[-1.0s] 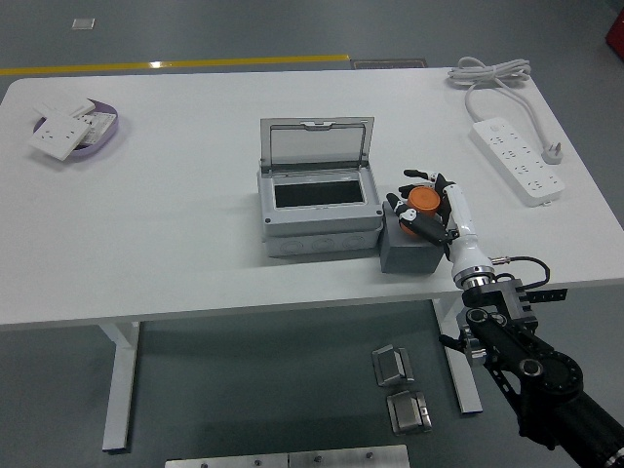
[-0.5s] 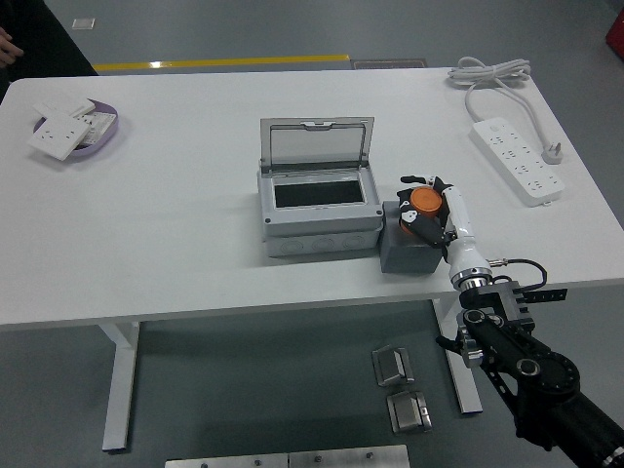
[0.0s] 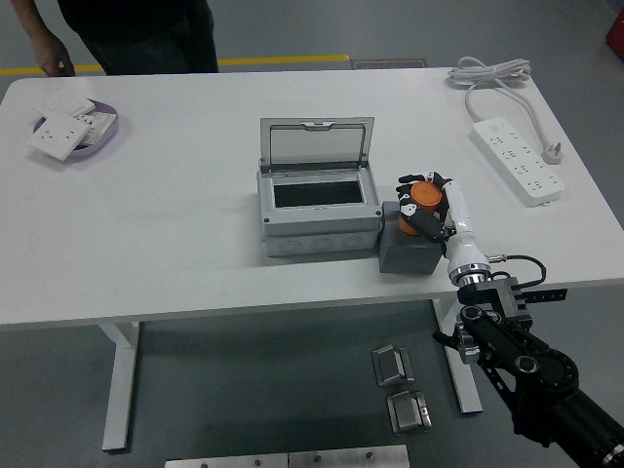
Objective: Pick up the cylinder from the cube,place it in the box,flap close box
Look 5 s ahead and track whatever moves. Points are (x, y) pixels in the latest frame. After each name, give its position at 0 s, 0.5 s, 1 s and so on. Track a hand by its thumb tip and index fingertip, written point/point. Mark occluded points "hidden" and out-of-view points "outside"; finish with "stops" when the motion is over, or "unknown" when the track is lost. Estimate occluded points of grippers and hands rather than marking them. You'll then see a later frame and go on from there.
orange cylinder: (420, 208) (357, 166) (305, 195) (316, 186) (313, 188) (313, 200) (308, 203) stops
transparent hinged box lid: (316, 142) (316, 142) (316, 142) (316, 142) (316, 143) (315, 145) (315, 145) (315, 145) (315, 145) (313, 153) (316, 174)
white and black robot hand: (402, 195)/(399, 180) (331, 166)/(324, 148) (281, 206)/(273, 191) (298, 199)/(289, 185) (291, 199)/(281, 183) (280, 200)/(275, 168) (261, 170)/(269, 137) (282, 125)/(288, 95) (329, 142)/(333, 117) (303, 156)/(305, 128) (295, 188)/(296, 158)
human hand on the left: (72, 74)/(62, 79) (168, 44)/(164, 55) outside (235, 27)/(232, 34) (236, 27)/(234, 34) (236, 27)/(234, 34) (236, 27)/(235, 34) (236, 27)/(235, 34) (236, 27)/(235, 34) (236, 27)/(235, 33) (231, 17)/(230, 24)
human hand on the right: outside (328, 140)/(313, 145) (347, 154)/(325, 158) (347, 152)/(325, 156) (347, 154)/(325, 157) (347, 155)/(325, 159) (347, 156)/(325, 160) (347, 158)/(325, 161) (346, 155)/(324, 161) stops

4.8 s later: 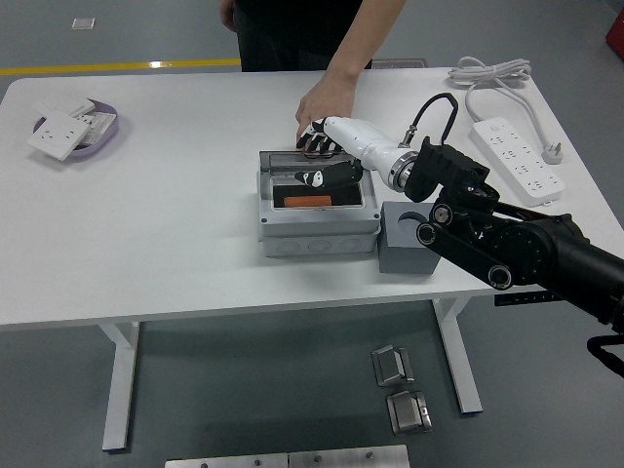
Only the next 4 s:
transparent hinged box lid: (314, 162) (320, 192) stops
white and black robot hand: (295, 175)/(297, 145) (293, 208)/(293, 176) (357, 153)/(364, 123) (435, 110)/(448, 83) (542, 108)/(556, 92) (544, 108)/(558, 93) (549, 115)/(567, 98) (552, 118)/(571, 101) (557, 117)/(577, 101)
human hand on the left: (237, 24)/(236, 32) (223, 6)/(220, 12) outside outside outside outside outside outside outside

